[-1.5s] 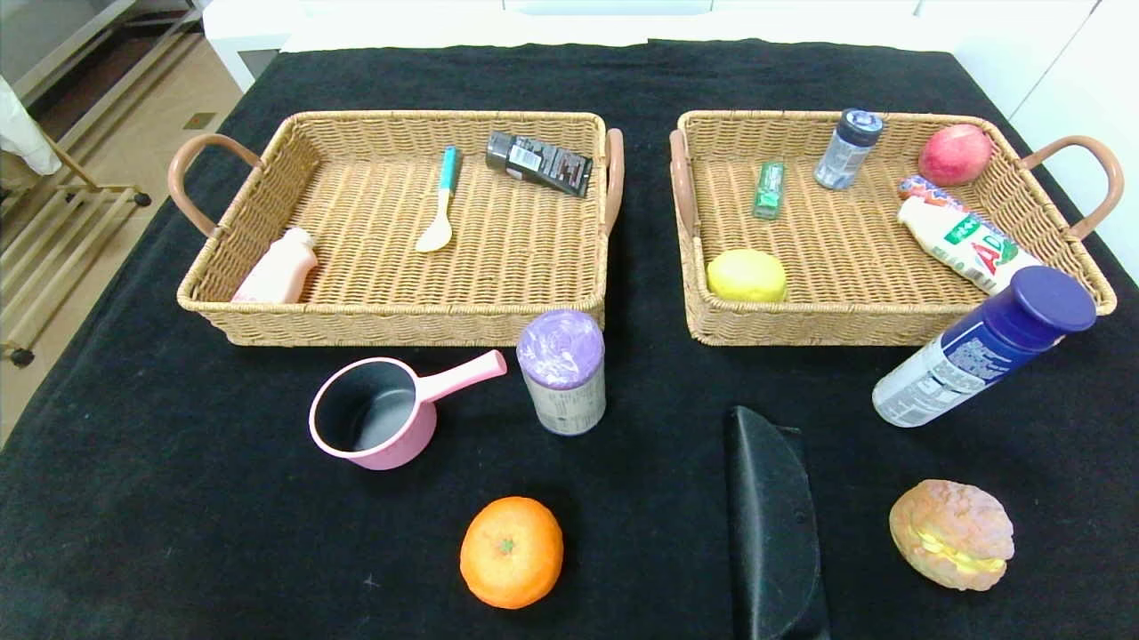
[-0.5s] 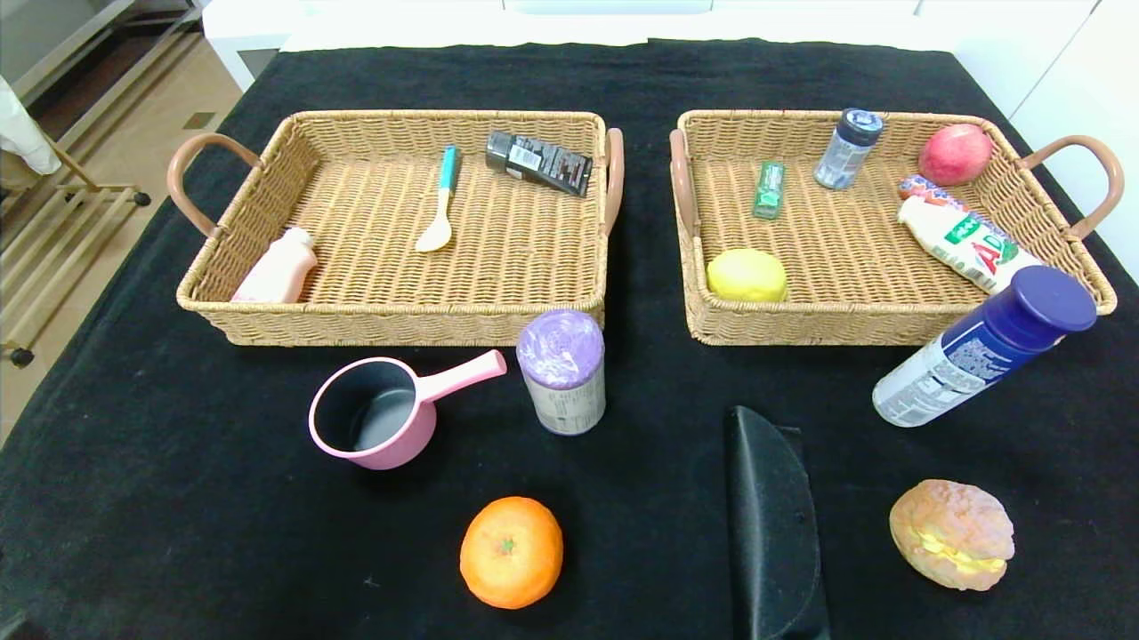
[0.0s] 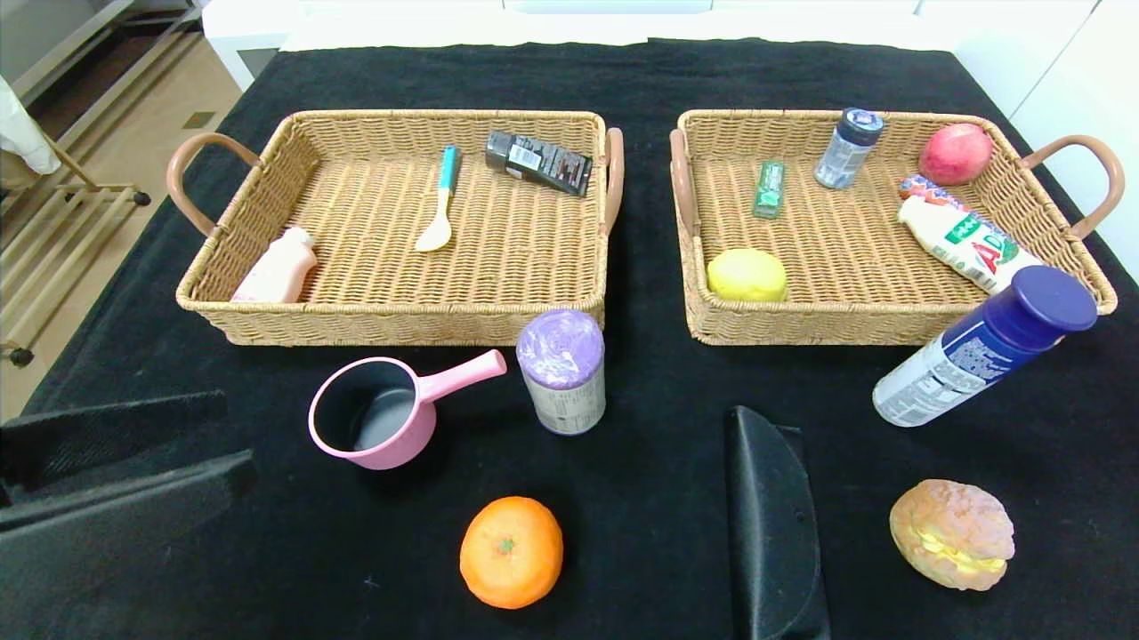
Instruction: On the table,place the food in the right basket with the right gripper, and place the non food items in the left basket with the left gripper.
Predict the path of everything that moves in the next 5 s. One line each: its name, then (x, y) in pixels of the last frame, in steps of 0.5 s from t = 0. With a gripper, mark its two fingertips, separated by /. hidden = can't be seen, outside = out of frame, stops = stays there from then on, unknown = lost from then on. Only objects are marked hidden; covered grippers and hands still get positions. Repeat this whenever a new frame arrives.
robot's left gripper: (220, 403)/(240, 469) (307, 401)/(350, 457) (311, 402)/(365, 450) (310, 401)/(365, 448) (306, 399)/(361, 446) (293, 395)/(343, 445) (282, 391)/(328, 443) (277, 389)/(322, 441) stops
robot's right gripper: outside (1120, 500)/outside (1134, 504)/outside (1128, 516)/outside (1097, 483)/outside (985, 402)/(1089, 383) (936, 364)/(1042, 358) (926, 337)/(1032, 340) (919, 332)/(1023, 337) (937, 338)/(1000, 341) (942, 345)/(991, 347)

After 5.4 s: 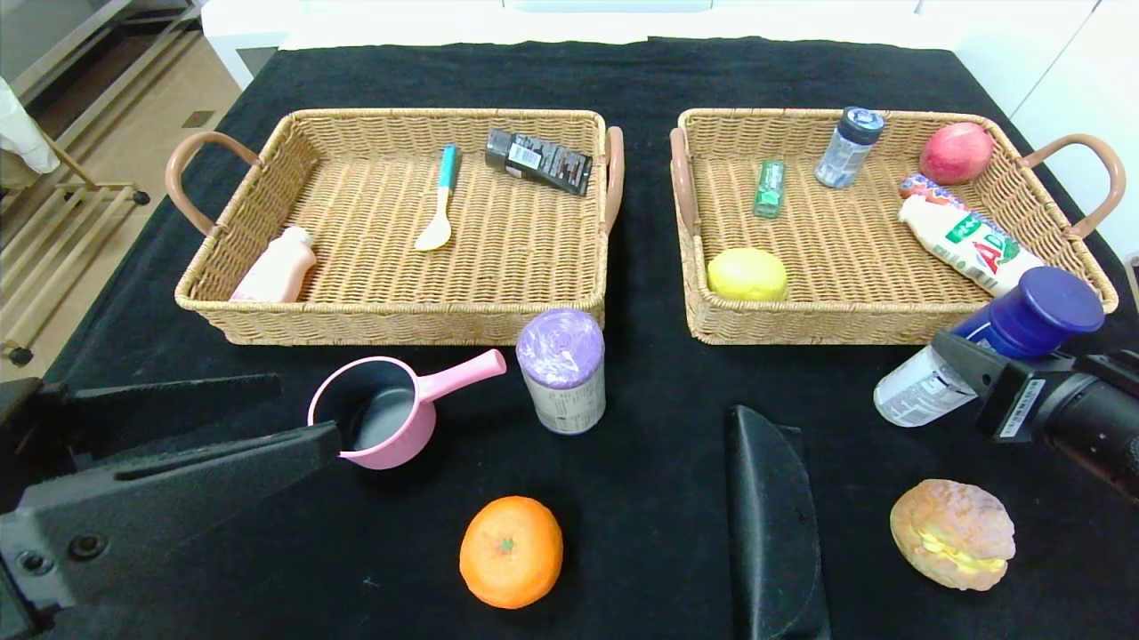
blue and white spray can: (990, 347) (1013, 338) (1011, 264) (1007, 186) (996, 119) (939, 128) (887, 139) (868, 154) (856, 160) stops
robot's right gripper: (942, 346)/(990, 348) (964, 331)/(1014, 332) (1021, 297)/(1073, 297) (1031, 194)/(1083, 198) (938, 121)/(988, 127) (876, 127)/(922, 132) (854, 132)/(896, 136) (841, 146)/(882, 149) (829, 147)/(898, 153) (868, 182)/(958, 187) (935, 272)/(1042, 268)

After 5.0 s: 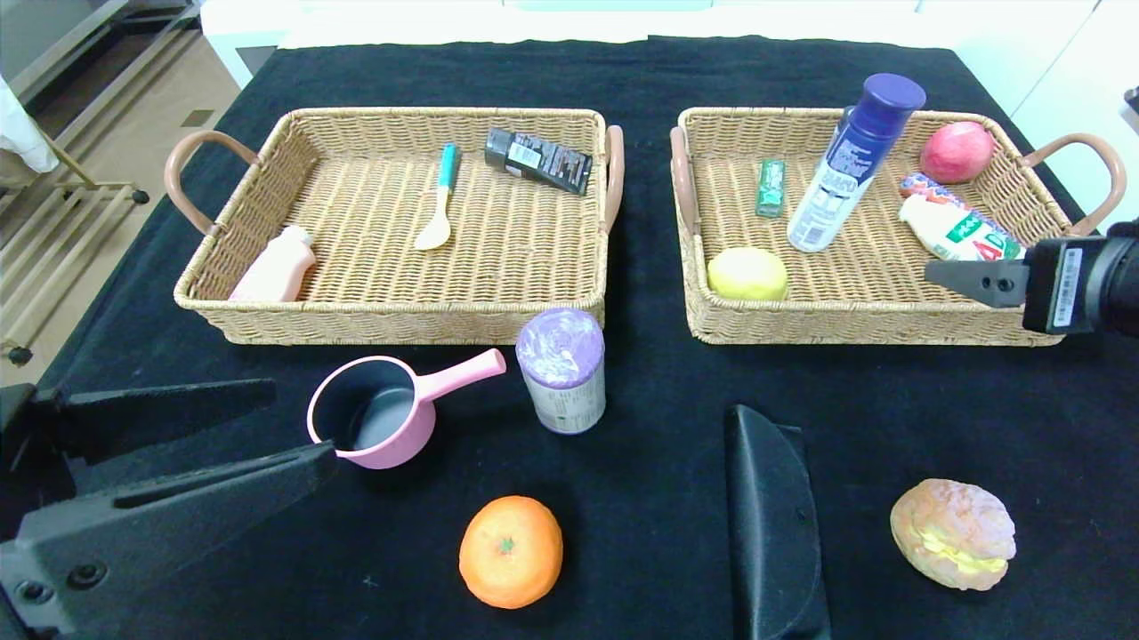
bun with yellow filling: (952, 533) (952, 533) (952, 533) (952, 533) (952, 533) (952, 533) (952, 533) (954, 536) (954, 537) (958, 514) (969, 445)
robot's right gripper: (935, 272)/(1042, 268) (980, 368)/(1094, 379) (936, 414)/(1049, 435) (911, 478)/(1025, 499) (907, 503)/(1022, 523) (898, 511)/(1013, 531) (891, 518)/(1007, 537) (917, 529)/(983, 539) (920, 532)/(980, 541) (920, 531)/(978, 539) (940, 511)/(1000, 517)

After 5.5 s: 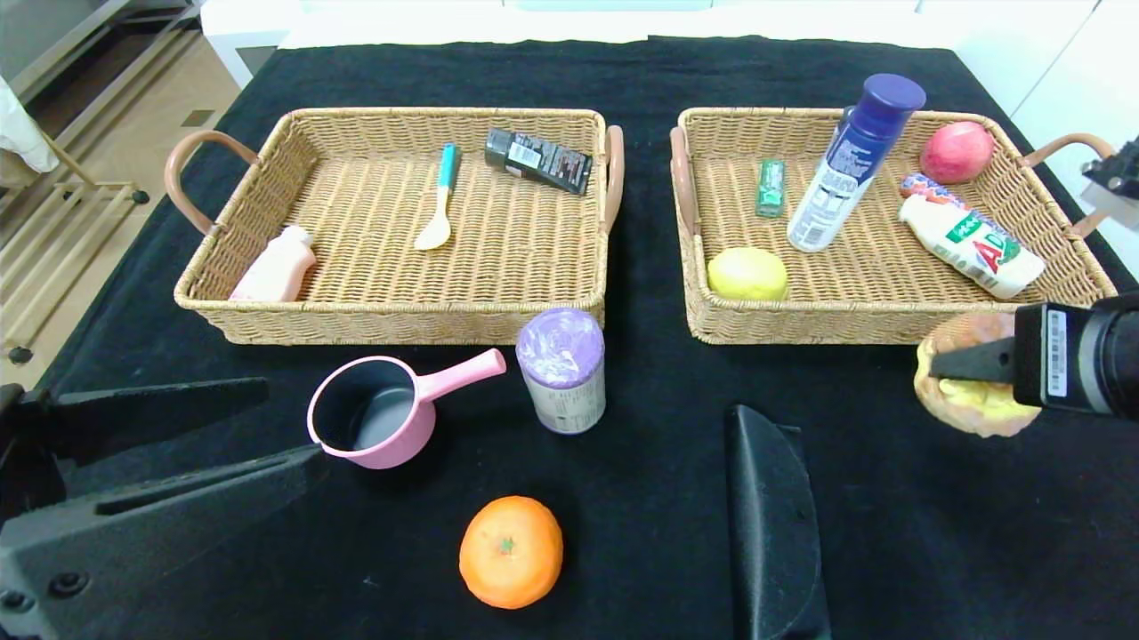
bun with yellow filling: (981, 372) (963, 291) (948, 221) (942, 221) (930, 223) (894, 239) (933, 270) (941, 269) stops
robot's right gripper: (944, 366)/(1003, 376) (931, 262)/(987, 274) (928, 212)/(979, 224) (914, 206)/(972, 221) (901, 206)/(986, 224) (896, 206)/(991, 226) (867, 297)/(977, 299) (798, 380)/(908, 381) (737, 449)/(844, 433) (726, 467)/(831, 447) (718, 476)/(822, 457)

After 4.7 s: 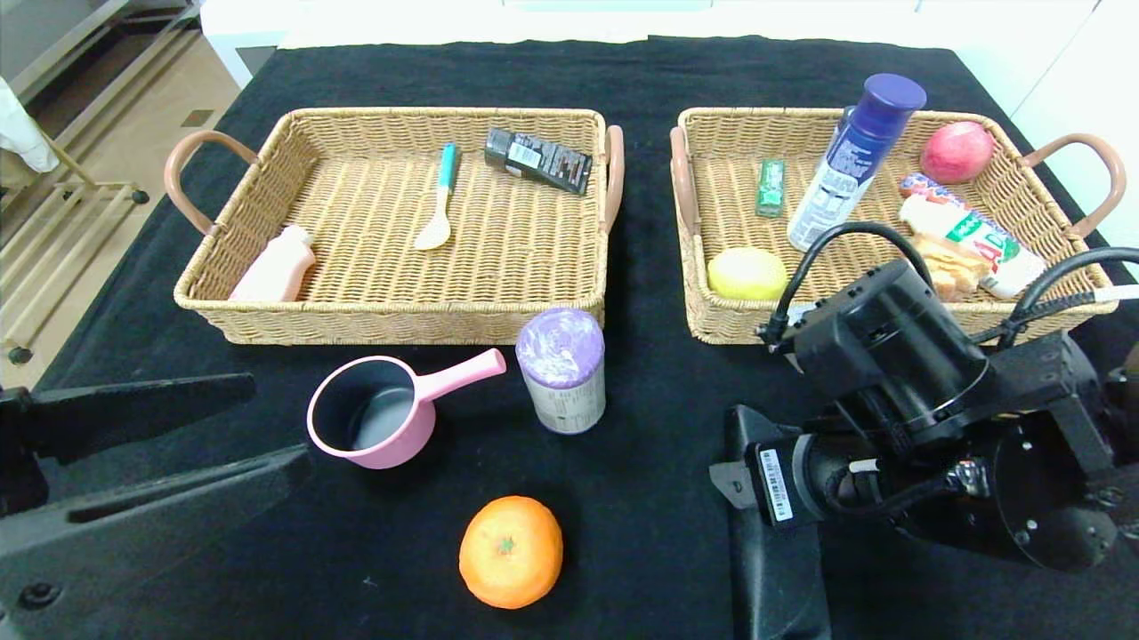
black glasses case: (778, 526) (778, 526) (778, 526) (777, 527) (776, 528) (776, 527) (758, 517) (675, 516) (656, 517) stops
robot's right gripper: (722, 471)/(827, 451) (717, 478)/(821, 458) (714, 483)/(818, 462) (738, 480)/(794, 469) (743, 482)/(791, 472) (747, 481)/(796, 471) (721, 467)/(774, 459) (638, 459)/(690, 453) (625, 463)/(676, 458) (620, 463)/(694, 455) (634, 473)/(736, 455)

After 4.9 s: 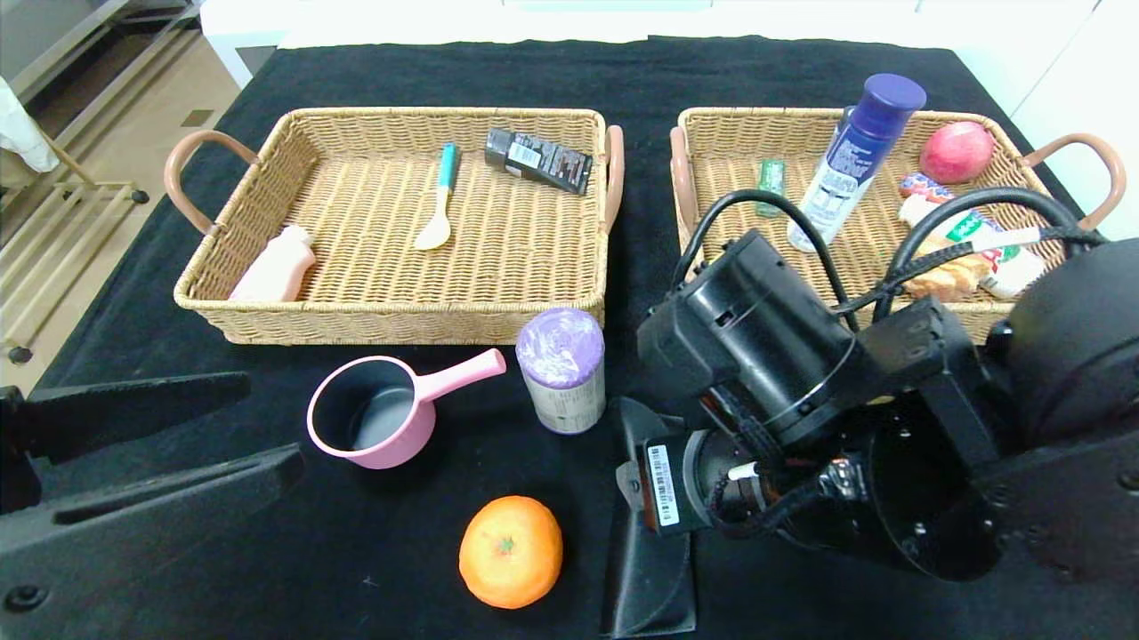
robot's left gripper: (241, 386)/(282, 464) (248, 380)/(300, 447) (238, 367)/(301, 428) (241, 357)/(322, 401) (221, 392)/(326, 425) (179, 414)/(302, 418) (207, 422)/(324, 418) (243, 421)/(353, 415) (266, 407)/(371, 400) (295, 411)/(350, 407) (315, 414)/(323, 413)
robot's right gripper: (626, 475)/(725, 459) (667, 444)/(773, 409) (791, 527)/(851, 438) (859, 526)/(871, 410) (878, 521)/(884, 408) (880, 513)/(888, 405) (873, 510)/(884, 407) (866, 505)/(880, 407) stops

